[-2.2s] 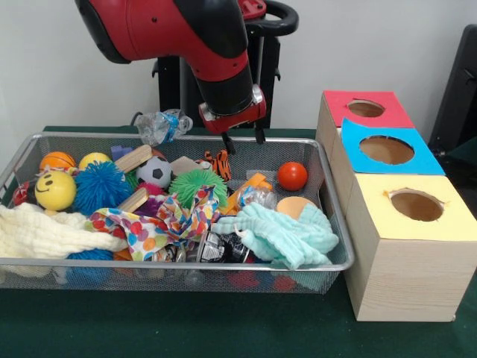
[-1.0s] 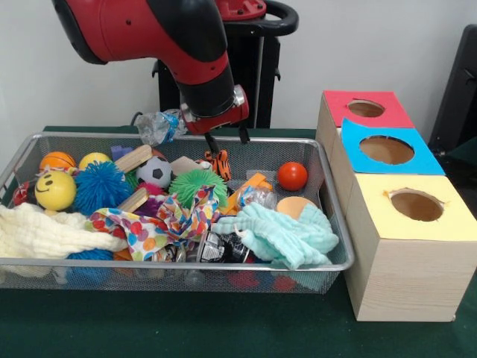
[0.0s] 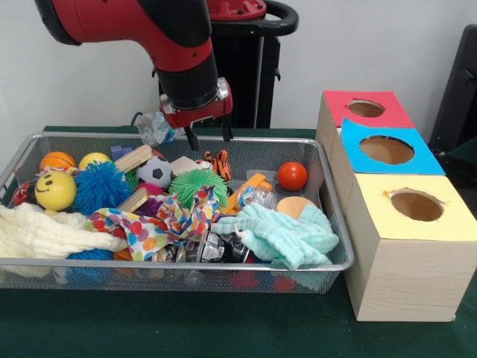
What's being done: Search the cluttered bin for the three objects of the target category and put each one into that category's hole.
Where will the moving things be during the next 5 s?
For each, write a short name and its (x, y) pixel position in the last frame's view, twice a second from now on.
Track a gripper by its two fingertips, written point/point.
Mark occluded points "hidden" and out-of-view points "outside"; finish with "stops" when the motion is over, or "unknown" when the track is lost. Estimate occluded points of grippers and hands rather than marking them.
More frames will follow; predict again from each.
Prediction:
gripper: (222, 140)/(199, 148) (218, 136)/(194, 143) (219, 136)/(195, 143) (221, 140)/(198, 148) (223, 147)/(201, 155) (223, 157)/(200, 165) (221, 164)/(197, 172) (225, 165)/(201, 173) (224, 166)/(200, 175) (228, 184)/(203, 193) (241, 195)/(216, 205)

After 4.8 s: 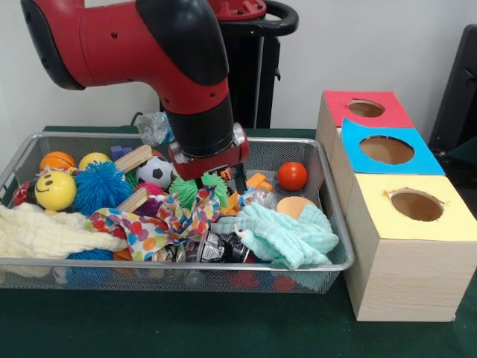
gripper: (236, 193)/(211, 203) (244, 194)/(219, 205) (216, 180)/(190, 190) (201, 168)/(175, 177) (200, 167)/(174, 176) (205, 173)/(180, 182) (216, 186)/(190, 196) (222, 188)/(197, 199) (217, 171)/(192, 181) (212, 155)/(189, 165) (218, 147)/(196, 157)

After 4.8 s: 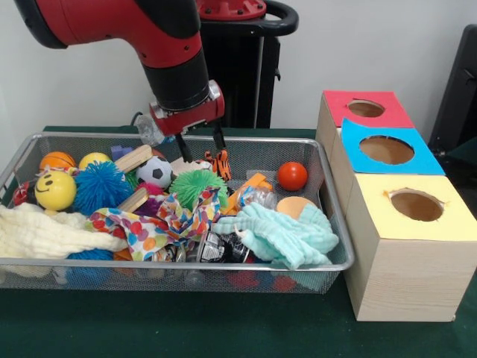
gripper: (217, 150)/(194, 160) (222, 144)/(200, 154) (230, 139)/(208, 149) (230, 138)/(209, 148) (230, 138)/(209, 148) (230, 138)/(209, 148) (229, 138)/(207, 148) (228, 137)/(206, 147) (226, 136)/(204, 146) (226, 136)/(204, 145) (231, 139)/(210, 149)

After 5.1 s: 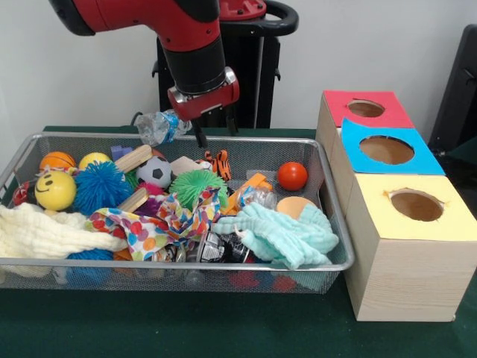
gripper: (229, 134)/(207, 144) (220, 118)/(199, 128) (221, 114)/(200, 123) (237, 118)/(217, 128) (242, 118)/(222, 129) (242, 118)/(222, 129) (236, 118)/(216, 128) (223, 114)/(202, 123) (218, 109)/(197, 118) (235, 117)/(216, 127) (246, 126)/(226, 136)

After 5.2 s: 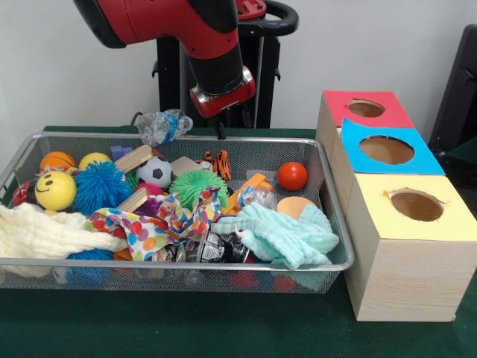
gripper: (246, 127)/(227, 137) (245, 127)/(226, 137) (245, 126)/(226, 137) (245, 127)/(226, 137) (244, 127)/(225, 138) (238, 127)/(218, 137) (229, 123)/(208, 133) (225, 121)/(204, 130) (225, 120)/(203, 129) (224, 121)/(202, 129) (212, 117)/(190, 125)

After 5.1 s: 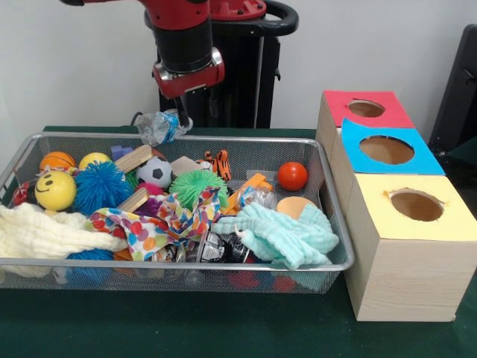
gripper: (210, 115)/(188, 123) (205, 103)/(183, 111) (206, 99)/(185, 107) (215, 103)/(195, 111) (227, 108)/(207, 117) (230, 112)/(210, 122) (224, 117)/(203, 126) (224, 127)/(202, 136) (225, 130)/(203, 139) (225, 133)/(204, 142) (232, 139)/(211, 149)

